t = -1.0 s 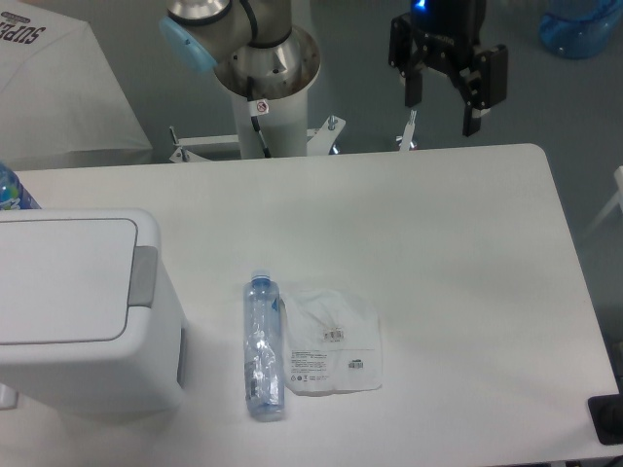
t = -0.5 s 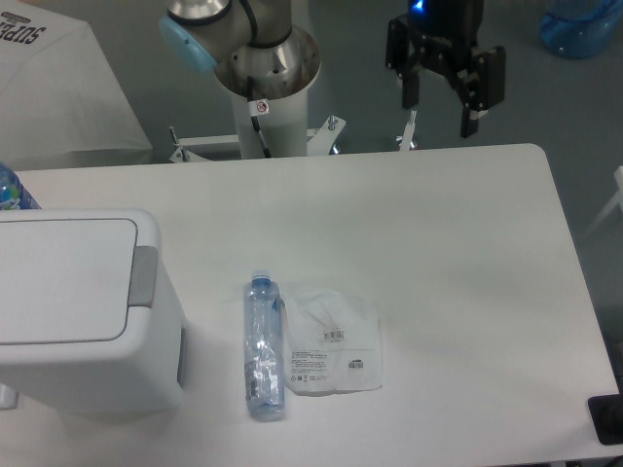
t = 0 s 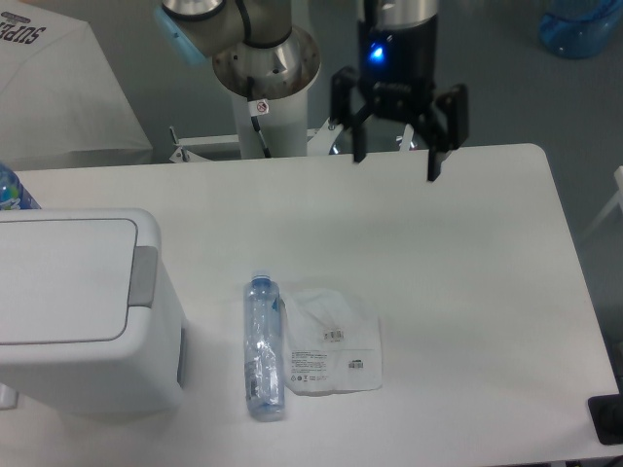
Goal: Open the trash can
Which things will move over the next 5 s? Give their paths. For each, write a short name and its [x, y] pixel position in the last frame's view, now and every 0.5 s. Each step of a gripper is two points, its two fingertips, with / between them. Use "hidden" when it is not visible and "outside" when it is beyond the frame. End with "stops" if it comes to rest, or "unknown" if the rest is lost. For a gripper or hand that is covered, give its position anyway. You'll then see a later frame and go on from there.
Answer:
gripper: [430, 179]/[360, 163] [369, 218]/[293, 211] [285, 248]/[204, 239] [250, 279]/[172, 266] [236, 292]/[160, 276] [227, 298]/[152, 281] [223, 302]/[149, 285] [223, 303]/[149, 286] [220, 307]/[148, 290] stops

